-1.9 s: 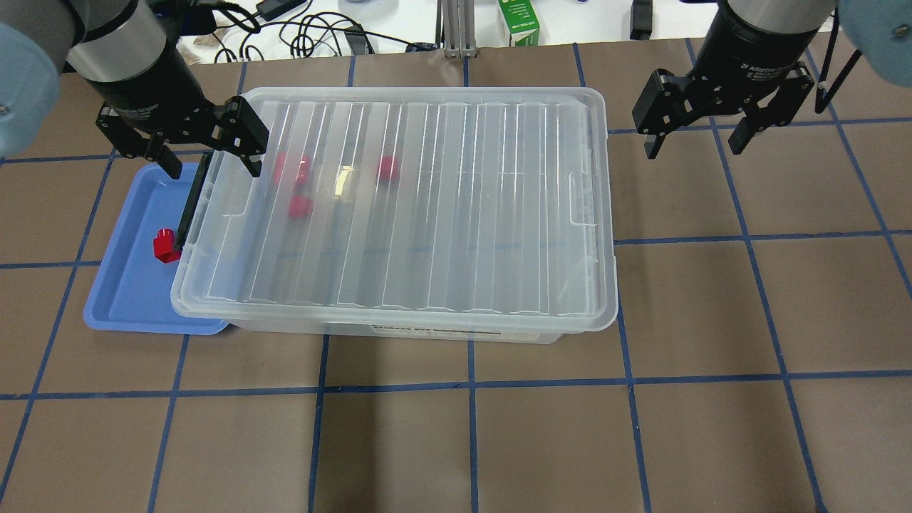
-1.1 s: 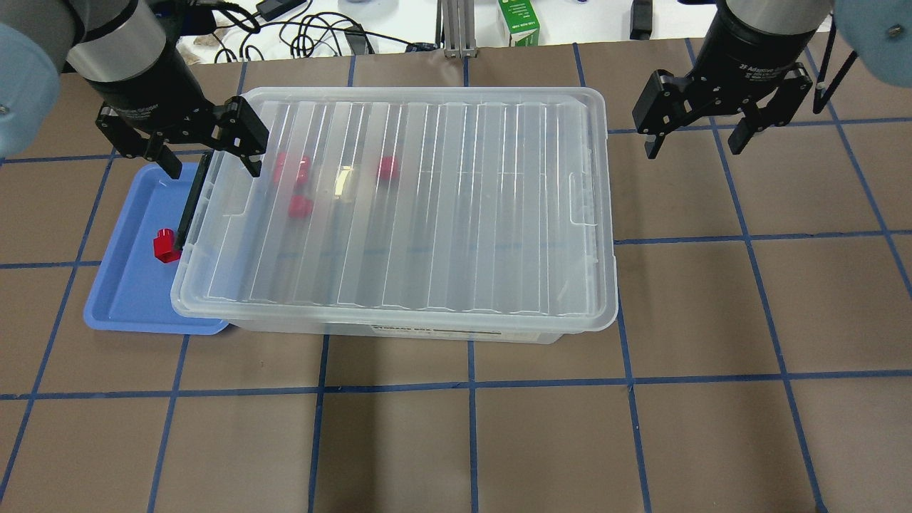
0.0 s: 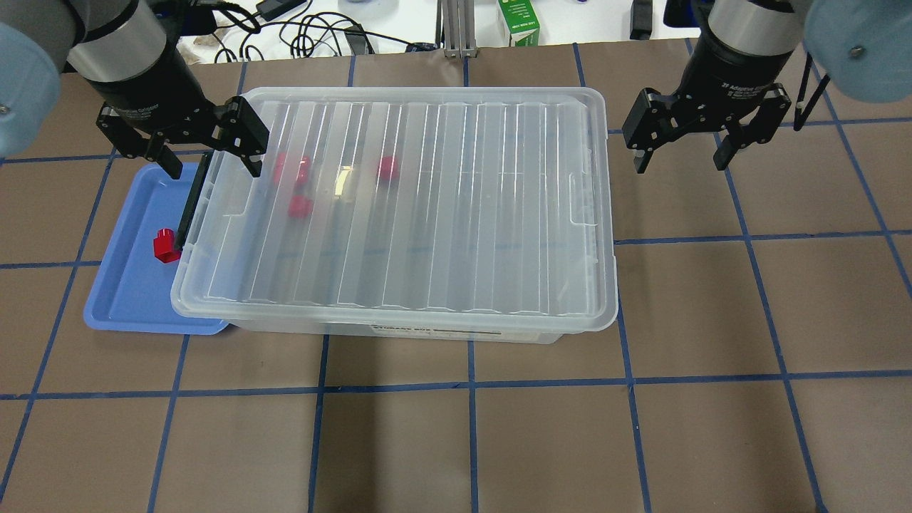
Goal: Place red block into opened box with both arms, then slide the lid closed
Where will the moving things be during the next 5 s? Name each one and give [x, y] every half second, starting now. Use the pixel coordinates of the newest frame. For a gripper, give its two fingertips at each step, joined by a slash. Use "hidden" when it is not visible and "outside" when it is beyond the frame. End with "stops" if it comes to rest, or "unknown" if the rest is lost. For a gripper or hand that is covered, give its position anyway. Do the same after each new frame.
clear plastic lid: [405, 207] [405, 207] [405, 207] [405, 207] [407, 206] [414, 205] [429, 203] [453, 202] [481, 202] [509, 203] [538, 204]
robot's left gripper: [183, 173]/[256, 171] [184, 173]/[256, 170] [183, 173]/[256, 171] [184, 173]/[256, 171] [183, 174]/[256, 171] [183, 174]/[256, 171] [184, 174]/[256, 172] [179, 173]/[252, 170] [123, 176]/[193, 171] [65, 198]/[125, 192] [90, 222]/[142, 214]
robot's right gripper: [641, 168]/[713, 165] [624, 183]/[690, 180] [603, 186]/[664, 186] [597, 190]/[655, 190] [597, 192]/[655, 192] [602, 189]/[660, 189] [615, 185]/[672, 182] [640, 180]/[697, 176] [667, 175]/[723, 171] [698, 174]/[754, 167] [722, 174]/[778, 166]

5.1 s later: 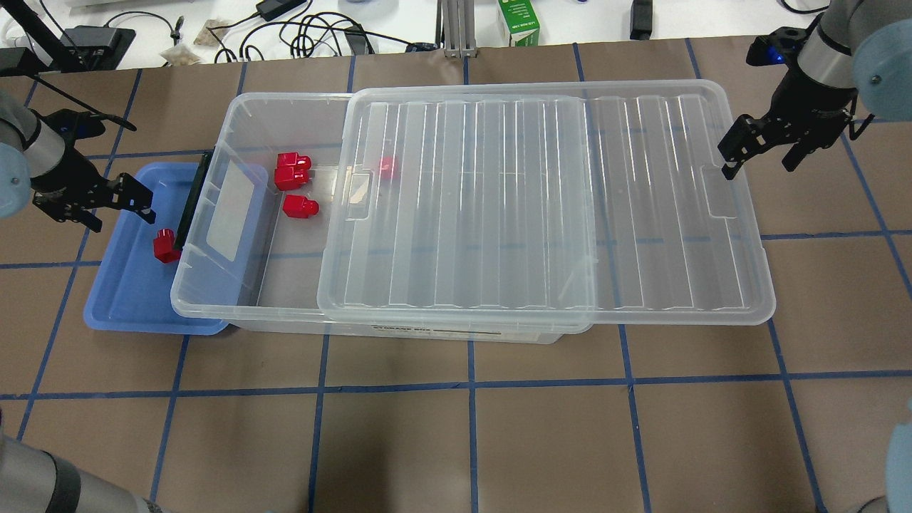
red block: [167, 247] [166, 247] [164, 247] [163, 247] [134, 220] [131, 202] [204, 210] [262, 223] [285, 245] [293, 257] [300, 266]
robot's left gripper: [102, 227]/[152, 218] [132, 237]/[177, 227] [152, 256]/[188, 246] [158, 251]/[176, 246] [137, 235]/[154, 230] [119, 191]/[140, 188] [213, 195]/[235, 194] [260, 227]/[280, 226] [282, 247]/[301, 247] [289, 260]/[307, 259] [292, 266]/[310, 266]
robot's right gripper: [728, 174]/[784, 166] [738, 175]/[794, 167] [739, 172]/[796, 164] [761, 135]/[826, 125] [779, 104]/[858, 93] [770, 107]/[851, 92] [767, 115]/[854, 100] [758, 117]/[848, 105] [754, 122]/[844, 110] [754, 127]/[843, 114] [752, 135]/[841, 122]

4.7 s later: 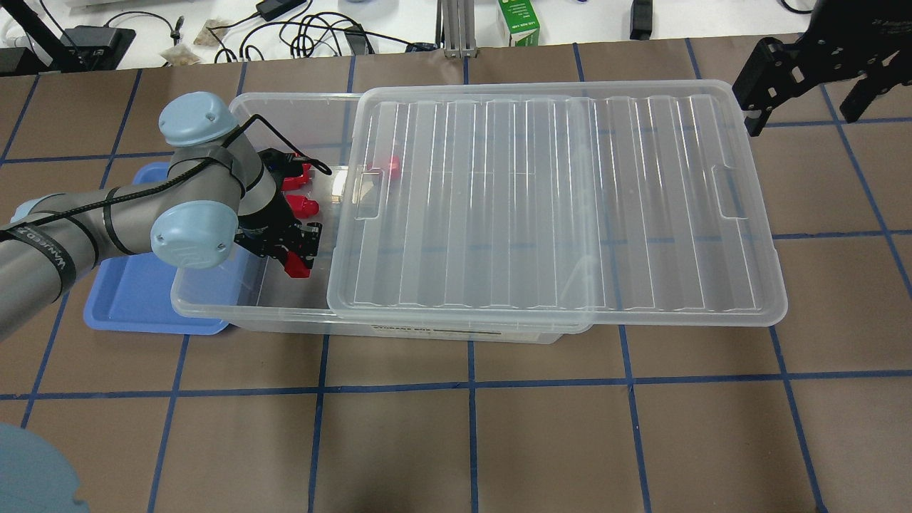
clear plastic lid: [556, 204] [556, 204] [556, 204] [556, 204] [556, 204] [556, 204] [556, 204] [556, 204] [552, 204] [535, 204] [516, 205]
robot's left gripper: [291, 264]/[310, 264] [291, 267]/[310, 266] [282, 259]/[311, 258] [254, 221]/[299, 220] [214, 181]/[276, 178] [188, 156]/[261, 155] [186, 154]/[258, 151] [179, 149]/[251, 148] [176, 149]/[249, 148] [180, 152]/[252, 151] [183, 154]/[255, 152]
robot's right gripper: [753, 130]/[842, 118] [754, 140]/[842, 127] [761, 149]/[848, 136] [782, 154]/[868, 141] [776, 173]/[854, 163] [787, 190]/[860, 183] [795, 205]/[865, 200] [783, 209]/[849, 206] [769, 209]/[837, 211] [750, 207]/[816, 210] [724, 209]/[789, 210]

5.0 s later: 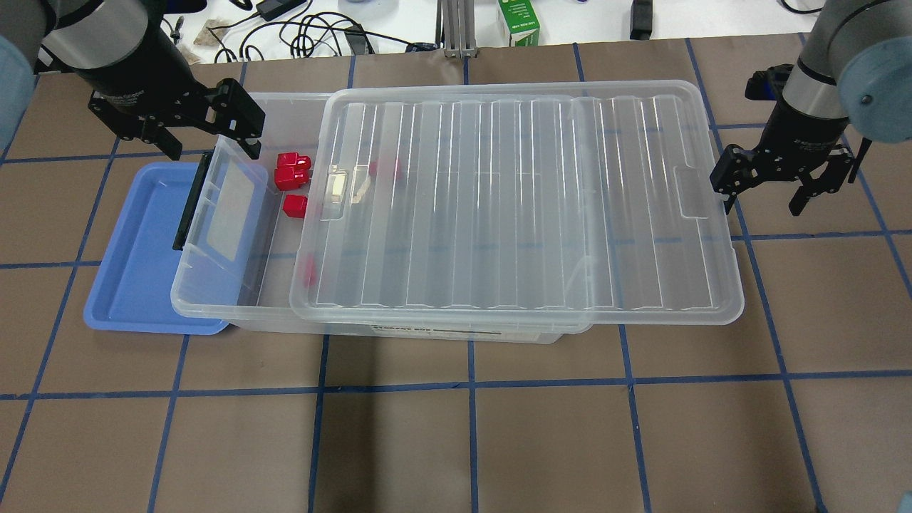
clear plastic lid: [516, 205] [484, 205] [457, 207] [434, 208] [426, 208] [421, 208] stops
robot's right gripper: [724, 209]/[789, 210] [692, 211]/[756, 211] [657, 214]/[721, 214] [642, 216]/[706, 215] [636, 217]/[699, 216] [630, 218]/[692, 217] [625, 219]/[688, 218] [637, 192]/[704, 191] [666, 168]/[746, 167] [661, 177]/[742, 177] [658, 180]/[737, 181]

